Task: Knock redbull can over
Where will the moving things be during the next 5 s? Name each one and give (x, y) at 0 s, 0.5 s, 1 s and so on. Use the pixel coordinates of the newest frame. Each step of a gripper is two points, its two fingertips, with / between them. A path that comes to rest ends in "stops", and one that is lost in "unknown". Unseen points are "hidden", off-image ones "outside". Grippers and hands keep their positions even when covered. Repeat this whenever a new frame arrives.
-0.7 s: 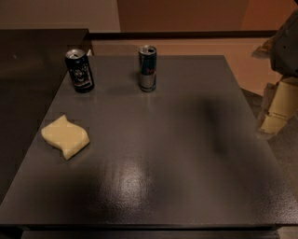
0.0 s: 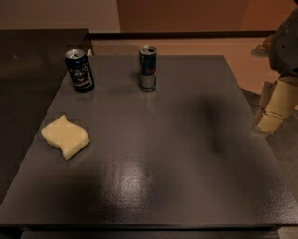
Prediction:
red bull can: (148, 69) (148, 69) (148, 69) (148, 69) (148, 69) (148, 69) (148, 69) (149, 68) (153, 64) (161, 63) (176, 70)
robot gripper: (259, 132)/(253, 52) (227, 119)/(231, 48) (196, 106)/(208, 43) (175, 95)/(192, 41) (155, 83)/(176, 38) (144, 78)/(164, 39) (138, 73)/(156, 43) (142, 66)/(148, 54) (146, 62)/(151, 52) (154, 62)/(159, 52) (169, 70)/(170, 59)

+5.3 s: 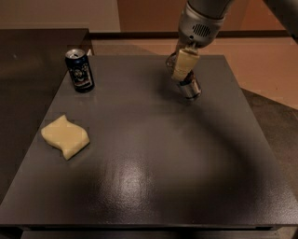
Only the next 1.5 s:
red bull can: (184, 77) (187, 85) (188, 92) (186, 96)
robot gripper: (177, 78)/(177, 66) (181, 88)/(180, 75) (182, 97)/(181, 83) (180, 102)/(178, 89)

